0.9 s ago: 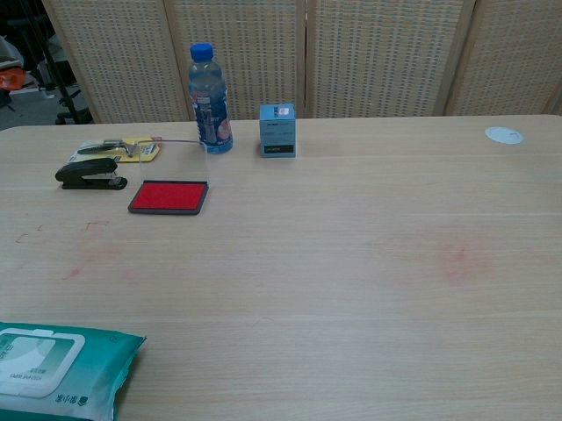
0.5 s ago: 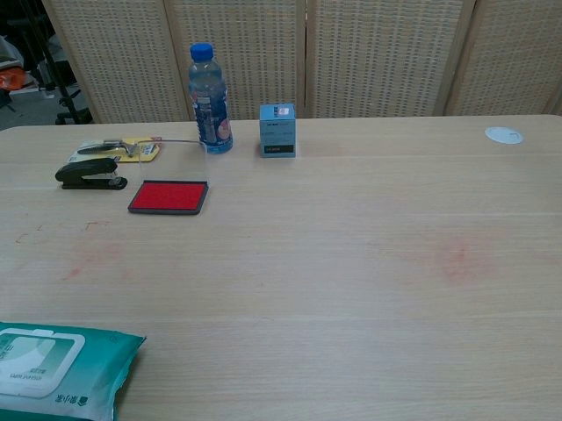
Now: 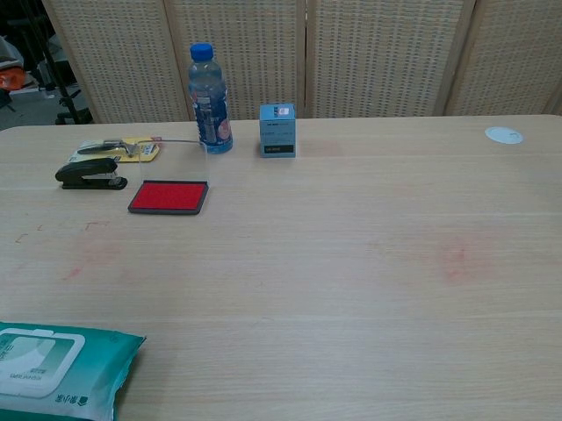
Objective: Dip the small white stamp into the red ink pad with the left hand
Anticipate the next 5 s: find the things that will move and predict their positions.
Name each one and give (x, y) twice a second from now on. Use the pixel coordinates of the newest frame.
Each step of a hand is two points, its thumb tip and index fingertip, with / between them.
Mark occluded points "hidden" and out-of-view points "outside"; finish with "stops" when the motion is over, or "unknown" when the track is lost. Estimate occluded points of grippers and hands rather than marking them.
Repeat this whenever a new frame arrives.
small white stamp with red base: hidden hidden hidden hidden hidden hidden (23, 159) (106, 155) (149, 161) (160, 176) (166, 182)
left robot hand: outside outside outside outside outside outside (0, 148)/(10, 138) (89, 144)/(97, 135) (138, 149)/(145, 141) (150, 164)/(157, 156) (156, 172)/(162, 164)

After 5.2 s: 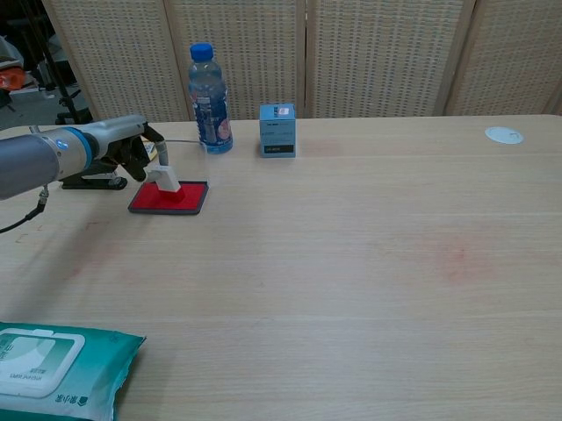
small white stamp with red base: (169, 183) (169, 183) (166, 184) (147, 172) (118, 151) (75, 176) (40, 216) (40, 225) (44, 231) stops
left robot hand: (158, 175)/(164, 166) (158, 178)/(165, 167) (156, 182)/(162, 168) (138, 171)/(144, 156) (108, 150)/(117, 136) (63, 173)/(74, 161) (26, 211)/(39, 202) (28, 221)/(40, 211) (32, 226)/(43, 217) (32, 224)/(50, 215) (4, 213)/(32, 189)

